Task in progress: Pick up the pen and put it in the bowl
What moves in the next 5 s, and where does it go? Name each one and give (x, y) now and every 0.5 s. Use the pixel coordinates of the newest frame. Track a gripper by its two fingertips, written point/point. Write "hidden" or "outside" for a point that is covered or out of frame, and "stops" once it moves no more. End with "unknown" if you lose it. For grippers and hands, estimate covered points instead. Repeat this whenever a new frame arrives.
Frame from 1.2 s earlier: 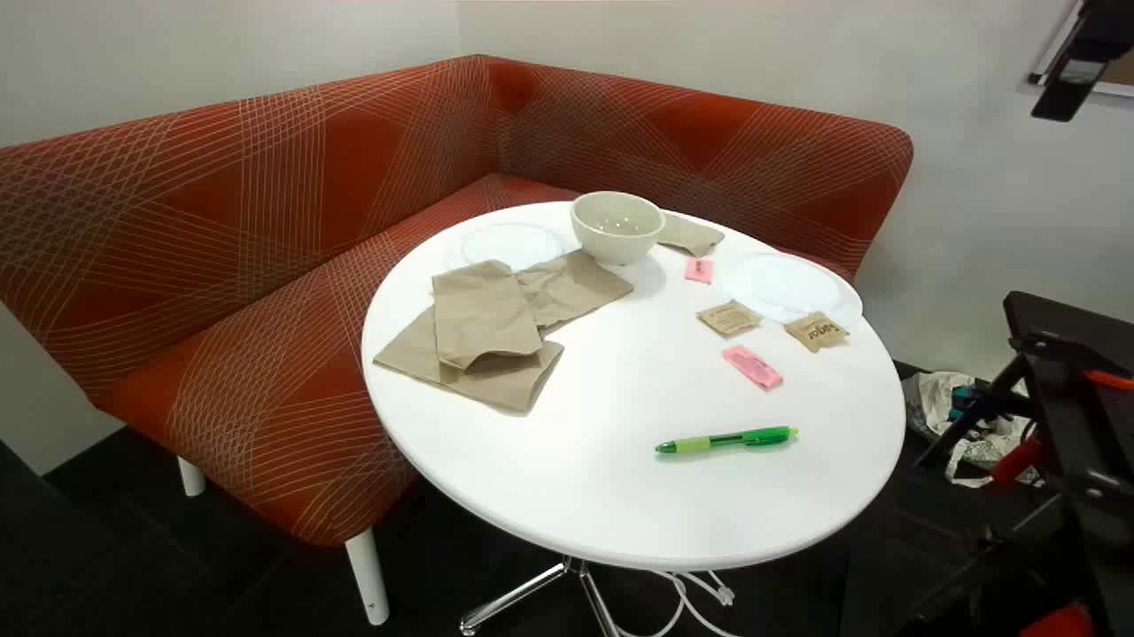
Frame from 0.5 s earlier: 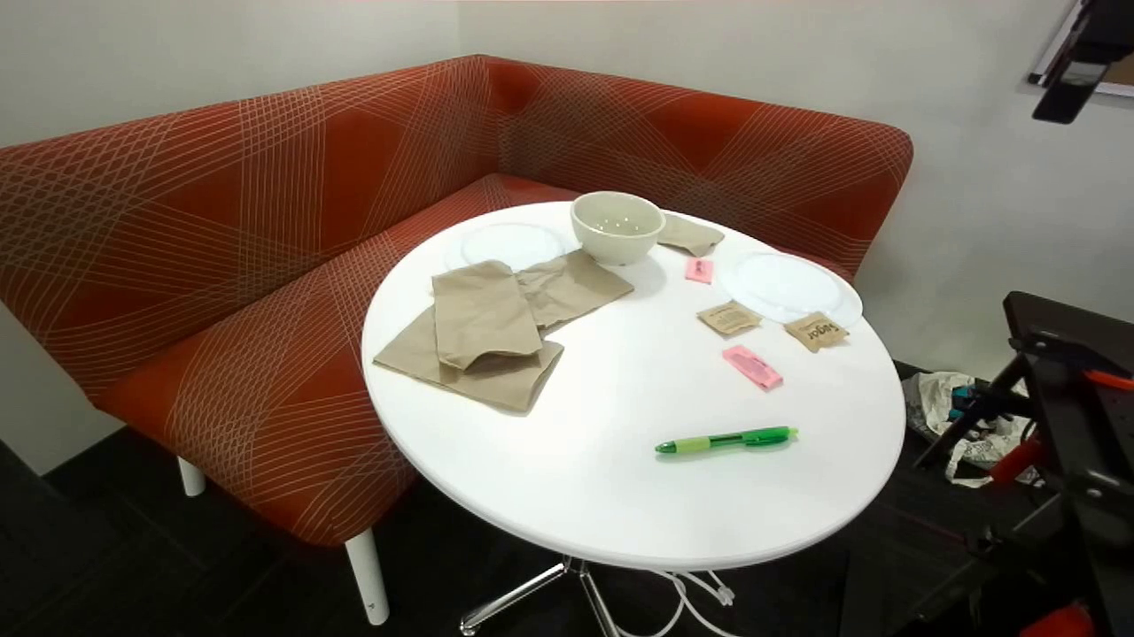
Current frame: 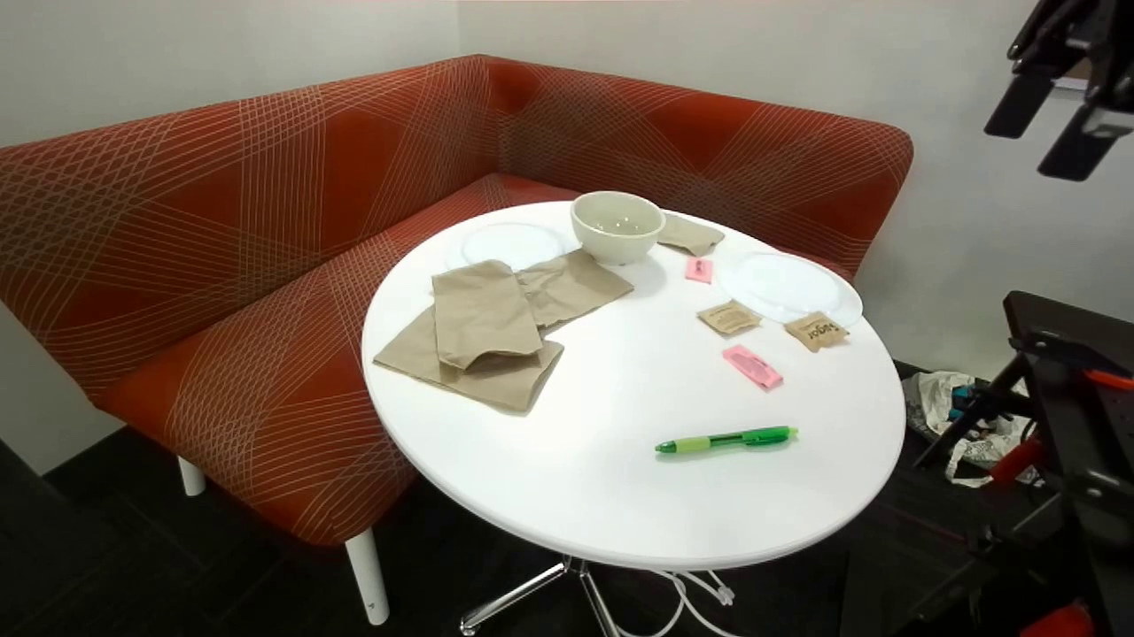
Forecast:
green pen: (726, 441) (726, 441) (726, 441) (726, 441) (726, 441) (726, 441) (726, 441) (725, 437) (715, 410) (679, 279) (644, 152)
gripper: (999, 133)/(1055, 170) (931, 226)/(1034, 288) (866, 336)/(964, 428) (812, 374)/(895, 466) (738, 366)/(796, 447) (703, 387)/(754, 465) (689, 400)/(733, 471) (687, 419)/(703, 446) (687, 412)/(692, 421) (644, 256)/(646, 263) (618, 139)/(617, 145)

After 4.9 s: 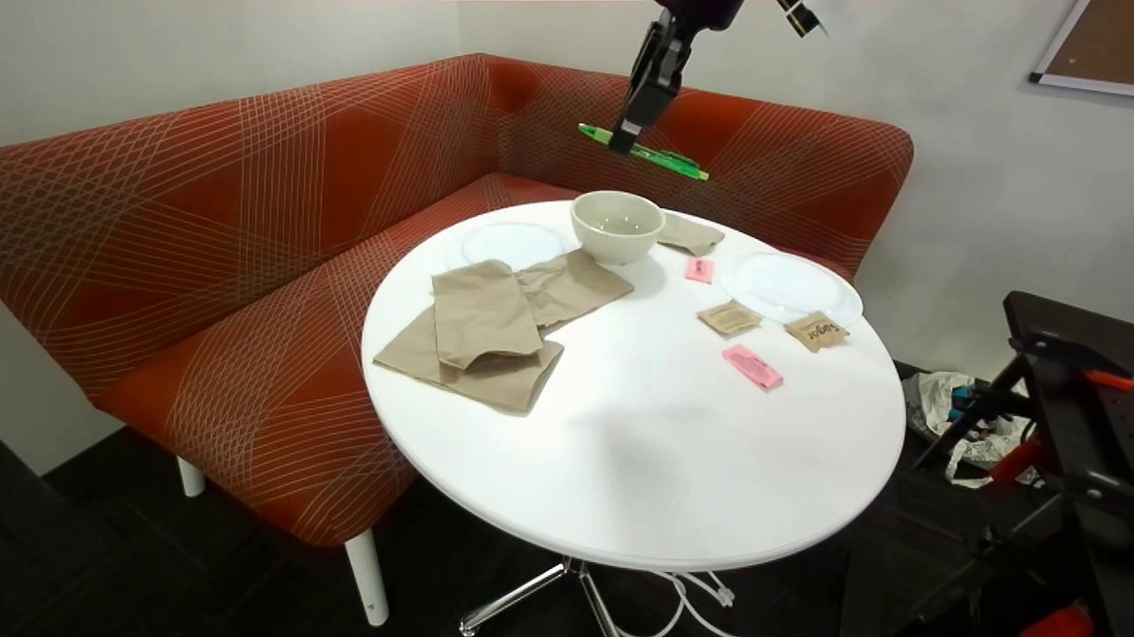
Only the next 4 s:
green pen: (645, 152) (629, 150) (606, 150) (586, 152) (587, 162) (590, 173) (594, 189) (597, 209) (592, 211)
gripper: (618, 142)/(618, 148) (617, 142)/(617, 148) (584, 136)/(583, 142) (566, 138)/(564, 142) (566, 157)/(564, 161) (575, 168)/(573, 173) (580, 172)/(578, 176) (594, 167)/(584, 185) (604, 131)/(586, 165)

